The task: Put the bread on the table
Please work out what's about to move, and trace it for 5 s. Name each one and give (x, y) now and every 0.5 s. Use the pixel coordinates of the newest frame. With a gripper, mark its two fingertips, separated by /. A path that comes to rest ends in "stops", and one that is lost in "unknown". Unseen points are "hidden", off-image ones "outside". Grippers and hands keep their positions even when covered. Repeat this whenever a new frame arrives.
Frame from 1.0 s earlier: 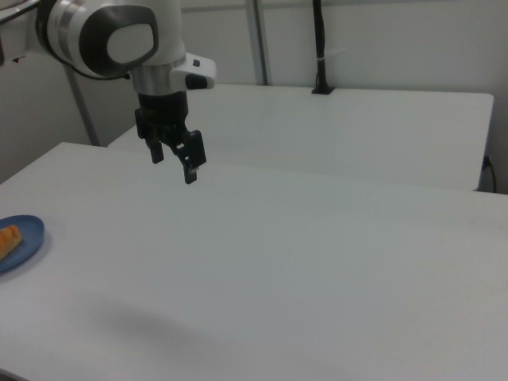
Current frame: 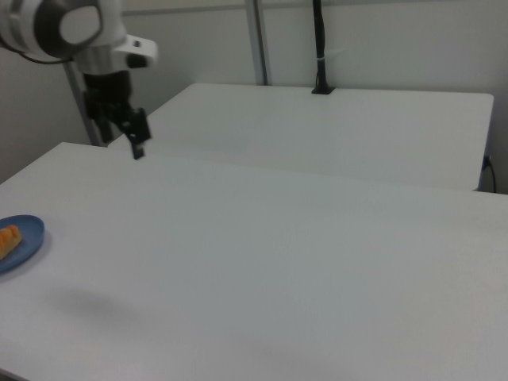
golden bread roll: (3, 243) (3, 243) (3, 243) (3, 243) (4, 236) (4, 225) (5, 213) (21, 175) (66, 158) (144, 168) (188, 192)
gripper: (138, 156)/(110, 141) (25, 141)/outside (9, 177)/outside (13, 225)/outside (9, 244)/outside (5, 242)/(2, 241) (5, 212)/(2, 210) (8, 170)/(6, 169) (62, 152)/(60, 151) (145, 158)/(142, 156) (197, 196)/(194, 194)

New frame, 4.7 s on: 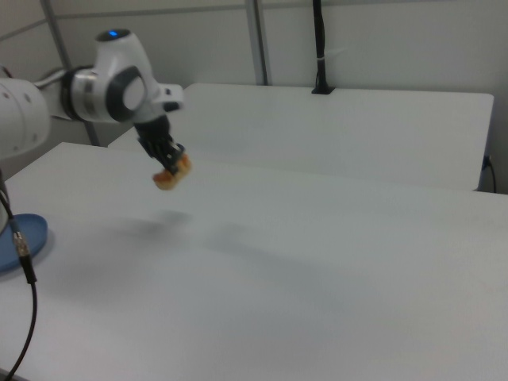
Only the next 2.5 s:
golden bread roll: (172, 171) (196, 203) (205, 215) (202, 213) (199, 211) (198, 210)
gripper: (173, 171)/(170, 170) (204, 206)/(201, 204) (211, 218)/(206, 215) (221, 220)/(198, 210) (227, 200)/(202, 189) (209, 184)/(184, 173)

